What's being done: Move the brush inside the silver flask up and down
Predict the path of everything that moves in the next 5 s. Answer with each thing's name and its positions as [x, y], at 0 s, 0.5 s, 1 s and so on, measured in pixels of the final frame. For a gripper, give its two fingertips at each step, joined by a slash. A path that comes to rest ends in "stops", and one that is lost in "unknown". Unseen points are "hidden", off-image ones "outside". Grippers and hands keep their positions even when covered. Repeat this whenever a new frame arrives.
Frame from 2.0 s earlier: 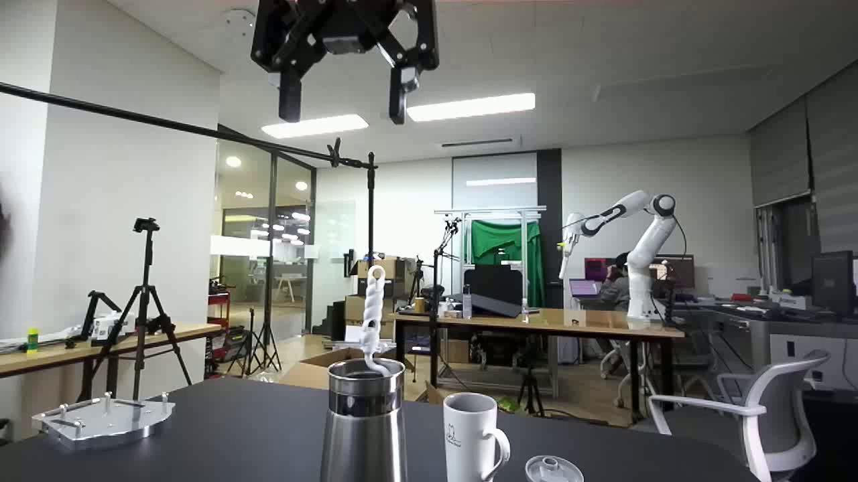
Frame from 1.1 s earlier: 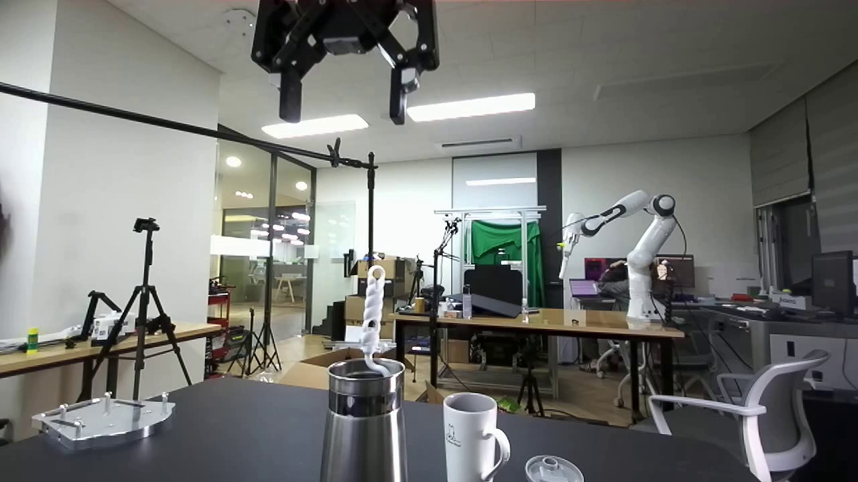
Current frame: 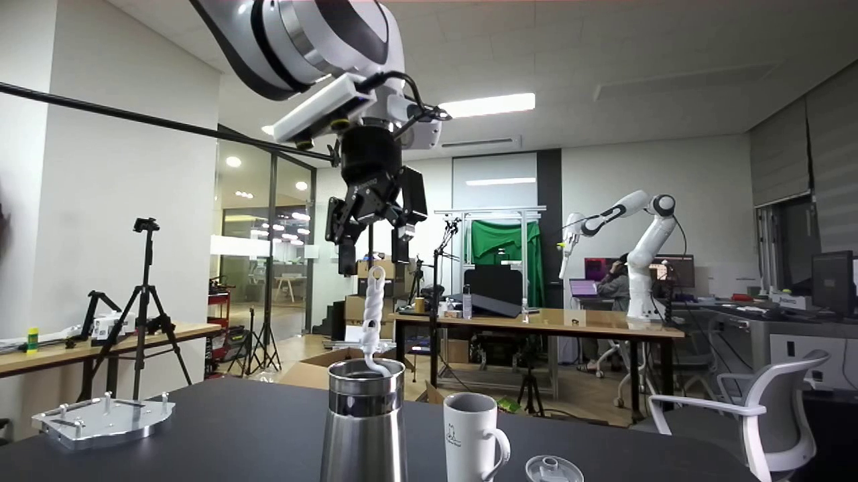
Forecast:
gripper: [399, 265]/[349, 275] [392, 280]/[360, 286] [391, 292]/[367, 294] [378, 316]/[366, 316] [359, 336]/[359, 336] [360, 334]/[347, 332] [396, 307]/[345, 300] [414, 316]/[340, 298] [405, 320]/[331, 297] [432, 313]/[359, 299] [438, 310]/[364, 303]

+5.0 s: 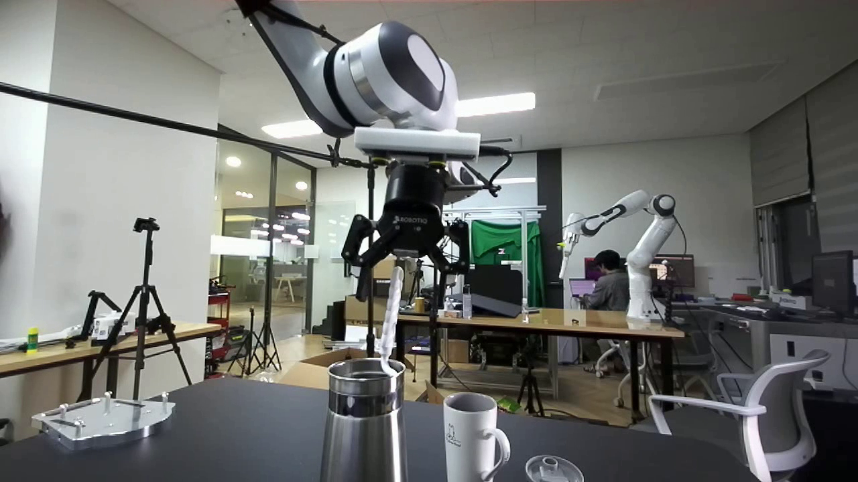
white twisted-handle brush: [383, 371] [383, 371] [386, 371] [365, 373] [361, 324] [357, 321] [352, 356] [350, 372] [360, 324] [353, 350] [346, 378]
gripper: [438, 310]/[364, 303] [426, 313]/[372, 310] [404, 321]/[386, 319] [373, 319]/[362, 318] [352, 278]/[339, 279] [359, 222]/[346, 223] [353, 284]/[339, 284] [353, 327]/[339, 327] [366, 249]/[353, 249] [366, 251]/[352, 251] [352, 329]/[338, 327]

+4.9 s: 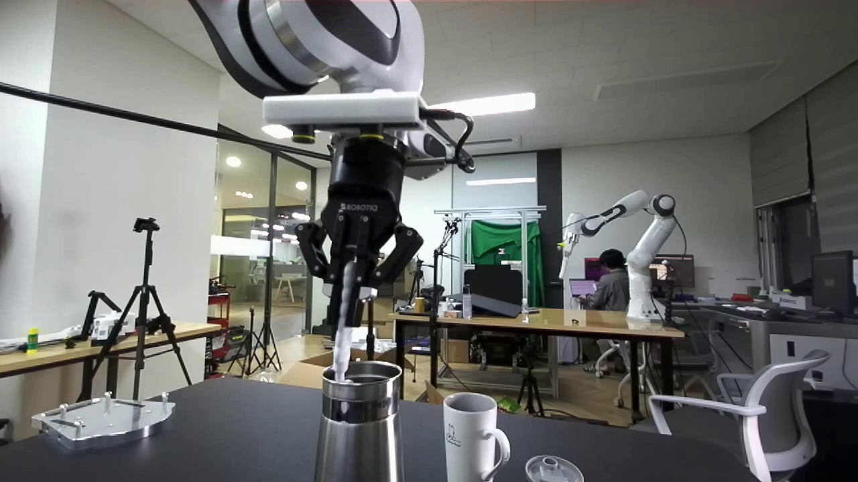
white twisted-handle brush: [345, 383] [358, 342] [364, 293] [346, 364] [346, 375] [344, 377] [342, 377] [350, 338] [357, 304] [351, 335] [340, 372]
gripper: [352, 327]/[338, 326] [359, 281]/[346, 280] [366, 219]/[352, 219] [350, 303]/[336, 302] [352, 323]/[338, 322] [356, 262]/[342, 261] [349, 308]/[335, 306] [352, 302]/[339, 301] [359, 226]/[346, 225] [353, 276]/[340, 275] [351, 315]/[332, 313]

